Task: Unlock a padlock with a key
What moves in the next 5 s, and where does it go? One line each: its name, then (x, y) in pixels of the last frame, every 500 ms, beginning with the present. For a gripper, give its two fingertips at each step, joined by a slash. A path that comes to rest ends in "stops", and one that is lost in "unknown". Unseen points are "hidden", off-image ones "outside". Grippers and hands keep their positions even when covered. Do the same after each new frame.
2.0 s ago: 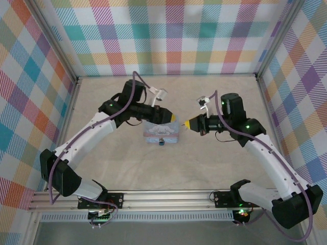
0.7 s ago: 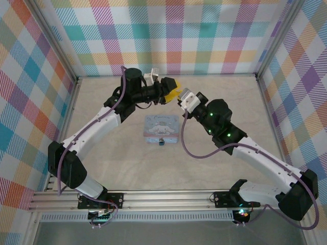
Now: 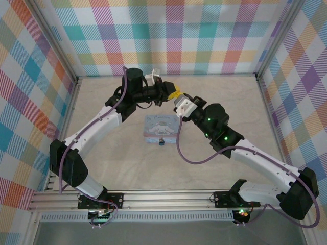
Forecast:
small silver keys on a ring: (179, 94) (176, 96) (167, 100) (170, 102) (173, 104) (175, 104) (175, 105) (174, 106) (175, 107) (183, 112) (190, 117)
robot's left gripper: (179, 90)/(180, 89) (177, 88)/(177, 88) (167, 91)/(167, 91) (168, 97)/(168, 97) (173, 93)/(173, 93) (175, 93)/(176, 93) (175, 92)/(175, 92) (175, 92)/(175, 92) (170, 92)/(176, 93) (143, 102)/(153, 100) (136, 123)/(150, 118)
robot's right gripper: (179, 95)/(179, 94) (176, 100)/(182, 94) (189, 102)/(202, 95) (183, 106)/(189, 107) (182, 99)/(182, 100) (178, 99)/(178, 100) (176, 100)/(176, 101) (175, 101)/(175, 101) (176, 102)/(176, 102) (189, 108)/(190, 108) (195, 117)/(195, 117)

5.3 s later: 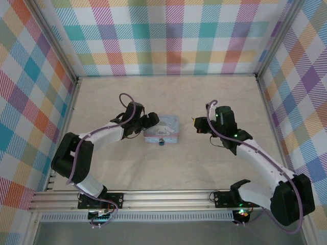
light blue tin box: (161, 129) (168, 129) (168, 129) (168, 128) (168, 126) (168, 124) (167, 122) (167, 120) (166, 119) stops
small teal padlock: (161, 142) (163, 140) (163, 140) (164, 140) (164, 138) (165, 136) (168, 135) (170, 134) (168, 132) (165, 131) (165, 132)
robot's left gripper: (143, 123)/(156, 119) (155, 113)/(166, 107) (145, 116)/(159, 111) (150, 138)/(163, 136) (157, 138)/(171, 138) (162, 135)/(175, 140) (168, 135)/(178, 141) (170, 133)/(180, 138) (171, 131)/(181, 135) (170, 131)/(178, 133) (166, 132)/(172, 132)
robot's right gripper: (196, 121)/(196, 121) (196, 127)/(196, 127) (192, 125)/(193, 125) (190, 123)/(191, 123) (188, 119)/(189, 119) (188, 118)/(188, 118) (186, 119)/(186, 119) (186, 119)/(186, 119) (185, 120)/(186, 120) (184, 121)/(184, 121) (183, 122)/(183, 122)

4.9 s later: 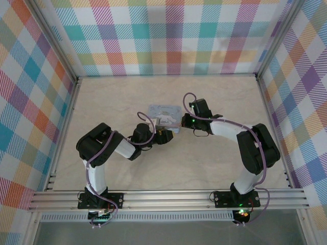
light blue tin box: (164, 119) (164, 119) (164, 118) (164, 118) (170, 116) (171, 114) (172, 113) (172, 113) stops
small teal padlock: (165, 132) hidden hidden hidden hidden (175, 125) (176, 124) (176, 124) (176, 123) (177, 122) (178, 121)
small silver keys on a ring: hidden hidden hidden (195, 119) (196, 124) (193, 127) (195, 119) (198, 124) (195, 134) (188, 134) (183, 133)
robot's left gripper: (167, 131)/(173, 132) (165, 133)/(169, 133) (165, 133)/(167, 133) (167, 132)/(168, 132) (173, 130)/(174, 130) (176, 127)/(177, 126) (177, 126)/(177, 126) (176, 125)/(177, 125) (177, 125)/(178, 124) (178, 123)/(178, 123) (179, 122)/(180, 121)
robot's right gripper: (183, 122)/(183, 122) (183, 122)/(183, 122) (183, 122)/(183, 122) (191, 122)/(192, 122) (198, 123)/(198, 123) (194, 127)/(195, 127) (197, 118)/(197, 118) (203, 120)/(203, 120) (198, 131)/(198, 131) (189, 133)/(189, 134) (184, 132)/(184, 132)

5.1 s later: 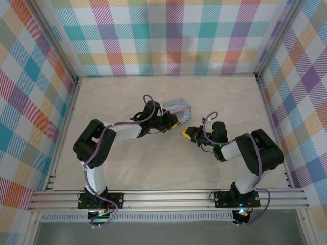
small silver keys on a ring: (182, 133) (181, 130) (181, 128) (180, 127) (180, 125) (179, 124) (178, 123) (177, 121) (176, 121) (175, 121) (180, 129)
robot's left gripper: (179, 121)/(180, 121) (180, 121)/(180, 121) (179, 120)/(180, 120) (179, 120)/(180, 120) (179, 119)/(179, 119) (178, 119)/(179, 118) (177, 118)/(178, 117) (177, 116)/(177, 116) (176, 115)/(177, 114) (175, 115)/(175, 114) (179, 126)/(180, 125)
robot's right gripper: (183, 130)/(183, 130) (183, 128)/(183, 128) (182, 127)/(182, 127) (181, 126)/(182, 126) (181, 125)/(181, 125) (181, 124)/(181, 124) (180, 122)/(180, 122) (178, 120)/(178, 121) (176, 118)/(176, 118) (176, 118)/(176, 118) (184, 121)/(184, 125)

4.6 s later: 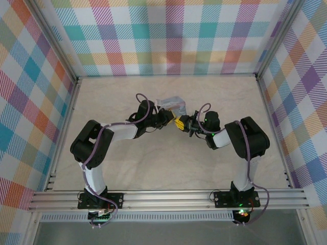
light blue tin box: (170, 109) (175, 115) (176, 118) (175, 118) stops
small teal padlock: (174, 117) (178, 126) (178, 130) hidden hidden hidden hidden hidden hidden hidden (174, 134)
small silver keys on a ring: (174, 121) (181, 131) (179, 134) hidden hidden hidden hidden hidden hidden hidden hidden
robot's left gripper: (175, 117)/(176, 116) (179, 127)/(180, 127) (178, 129)/(179, 129) (179, 129)/(179, 129) (179, 129)/(180, 129) (179, 129)/(180, 129) (177, 130)/(179, 129) (170, 134)/(175, 133) (160, 131)/(166, 129) (150, 125)/(158, 123) (148, 120)/(156, 117)
robot's right gripper: (176, 119)/(176, 121) (186, 122)/(188, 127) (189, 134)/(194, 135) (178, 136)/(185, 135) (175, 136)/(181, 134) (177, 136)/(180, 135) (178, 136)/(178, 136) (175, 141)/(175, 141) (173, 141)/(174, 140) (175, 141)/(175, 141) (179, 141)/(179, 141)

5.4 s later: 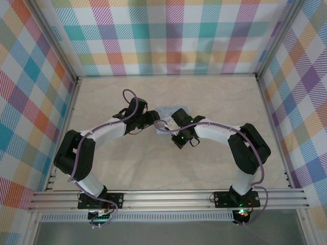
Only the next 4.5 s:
robot's left gripper: (150, 120)/(157, 117) (150, 119)/(158, 116) (158, 113)/(161, 111) (159, 112)/(162, 110) (159, 112)/(162, 110) (160, 112)/(163, 110) (160, 112)/(163, 110) (160, 112)/(163, 110) (160, 112)/(163, 110) (154, 115)/(160, 111)
robot's right gripper: (177, 142)/(177, 141) (177, 142)/(178, 142) (175, 142)/(176, 141) (176, 141)/(176, 141) (176, 142)/(176, 142) (175, 141)/(175, 141) (175, 141)/(175, 141) (174, 140)/(174, 140) (172, 140)/(172, 139) (170, 137)/(170, 137)

